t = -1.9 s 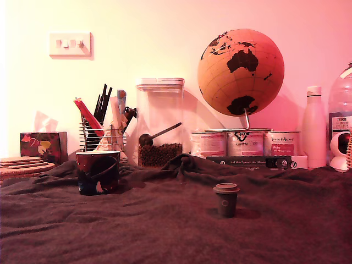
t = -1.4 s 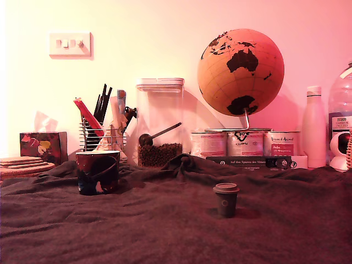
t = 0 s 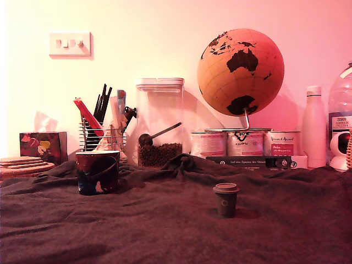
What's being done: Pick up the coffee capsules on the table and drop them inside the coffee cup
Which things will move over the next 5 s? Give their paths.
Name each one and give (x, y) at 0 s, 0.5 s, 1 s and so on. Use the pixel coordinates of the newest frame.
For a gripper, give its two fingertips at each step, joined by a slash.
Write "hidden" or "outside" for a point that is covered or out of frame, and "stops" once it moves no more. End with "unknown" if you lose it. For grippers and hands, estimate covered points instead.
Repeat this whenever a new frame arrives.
gripper: outside (12, 106)/(12, 106) (39, 122)/(39, 122) (39, 134)/(47, 129) (42, 111)/(60, 96) (61, 115)/(82, 102) (82, 136)/(105, 128) (107, 154)/(131, 149) (151, 178)/(178, 177) (175, 173)/(204, 172) (199, 183)/(229, 183)

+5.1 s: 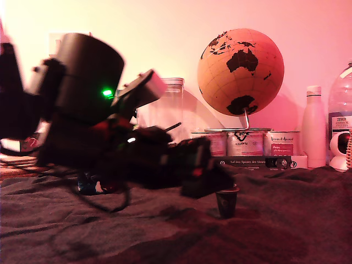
dark coffee capsule: (226, 200) (228, 200) (229, 200) (228, 201) (228, 201) (229, 200) (236, 202) (230, 147) (201, 139) (147, 134) (94, 129)
gripper: (203, 182)/(233, 183) (218, 186)/(248, 187) (216, 207)/(247, 208) (215, 207)/(243, 208) (223, 199)/(242, 199) (226, 197)/(241, 197) (232, 197)/(247, 197) (228, 144)/(241, 143) (205, 130)/(217, 130) (155, 137)/(165, 137) (91, 128)/(101, 128)

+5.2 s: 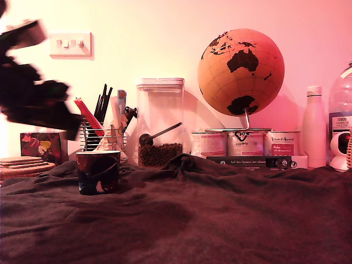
dark coffee capsule: (72, 127) (61, 126) (66, 119) (80, 116) (96, 127) (96, 142) (95, 145) hidden hidden hidden hidden
gripper: (66, 128)/(77, 128) (55, 128)/(67, 128) (59, 119)/(70, 118) (78, 115)/(88, 113) (92, 129)/(102, 127) (91, 146)/(101, 144) (87, 152)/(99, 150) (82, 155)/(103, 151) (86, 155)/(97, 153) (93, 118)/(93, 118) (86, 78)/(86, 78)

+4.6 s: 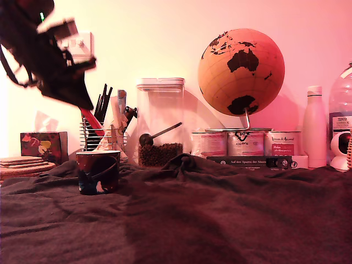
orange coffee capsule: hidden hidden hidden hidden (216, 197) (207, 192) stops
gripper: (92, 109)/(92, 109) (83, 75)/(83, 75) (73, 76)/(73, 76) (47, 101)/(47, 101) (44, 117)/(44, 117) (43, 91)/(43, 91) (58, 76)/(58, 76) (98, 86)/(116, 76) (139, 98)/(163, 85) (157, 115)/(182, 105) (150, 146)/(176, 140)

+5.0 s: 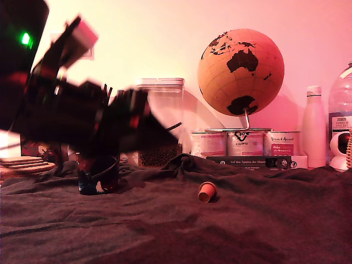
orange coffee capsule: (207, 192) (207, 192) (207, 192) (207, 192) (207, 192) (207, 192) (207, 192) (207, 192) (207, 192) (205, 180) (200, 150)
gripper: (150, 146)/(176, 140) (152, 156)/(179, 151) (164, 171)/(191, 167) (176, 172)/(203, 169) (186, 175)/(213, 172) (197, 177)/(223, 175) (197, 192)/(223, 191) (196, 191)/(220, 189) (208, 197)/(223, 195) (210, 197)/(219, 197) (206, 155)/(214, 155)

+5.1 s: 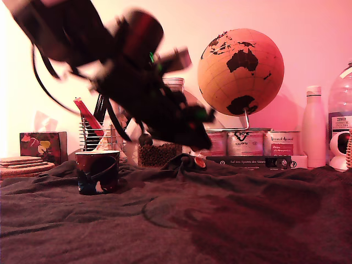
orange coffee capsule: (199, 144) (156, 128) (127, 131) (95, 136) (94, 139) (93, 140) hidden hidden hidden hidden hidden
gripper: (200, 147)/(208, 147) (161, 129)/(168, 129) (129, 133)/(135, 133) (96, 141)/(103, 140) (96, 141)/(103, 141) (90, 144)/(107, 142) (99, 141)/(100, 141) (92, 97)/(92, 97) (65, 107)/(66, 107) (34, 122)/(34, 122) (9, 127)/(9, 127)

